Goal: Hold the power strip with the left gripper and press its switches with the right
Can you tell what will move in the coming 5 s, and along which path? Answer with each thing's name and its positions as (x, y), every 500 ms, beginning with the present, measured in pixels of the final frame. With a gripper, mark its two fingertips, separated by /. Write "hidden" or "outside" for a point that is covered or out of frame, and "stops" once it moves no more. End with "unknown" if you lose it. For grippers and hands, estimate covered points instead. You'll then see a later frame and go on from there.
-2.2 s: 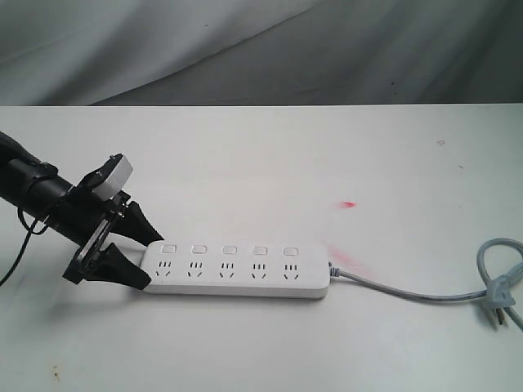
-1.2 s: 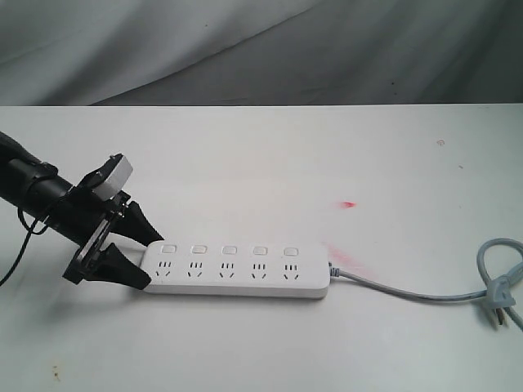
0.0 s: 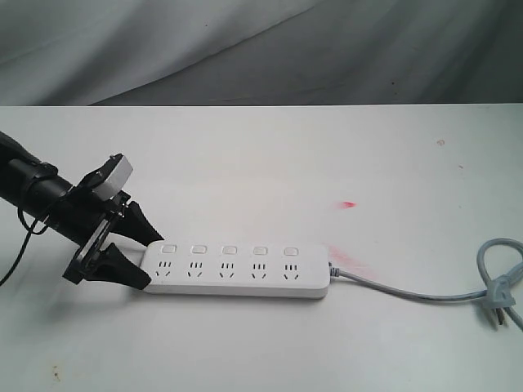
robot's left gripper: (153, 242)/(145, 278) (153, 242)/(145, 278) (153, 242)/(145, 278) (153, 242)/(145, 278) (153, 242)/(145, 278) (153, 242)/(145, 278) (153, 242)/(145, 278) (153, 242)/(145, 278) (153, 242)/(145, 278) (153, 237)/(143, 284) (132, 142)/(134, 185)

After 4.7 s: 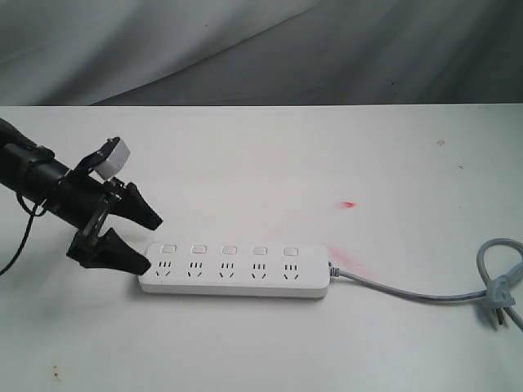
robot's left gripper: (150, 223)/(144, 266) (112, 89)/(115, 112) outside outside outside outside outside outside outside outside outside

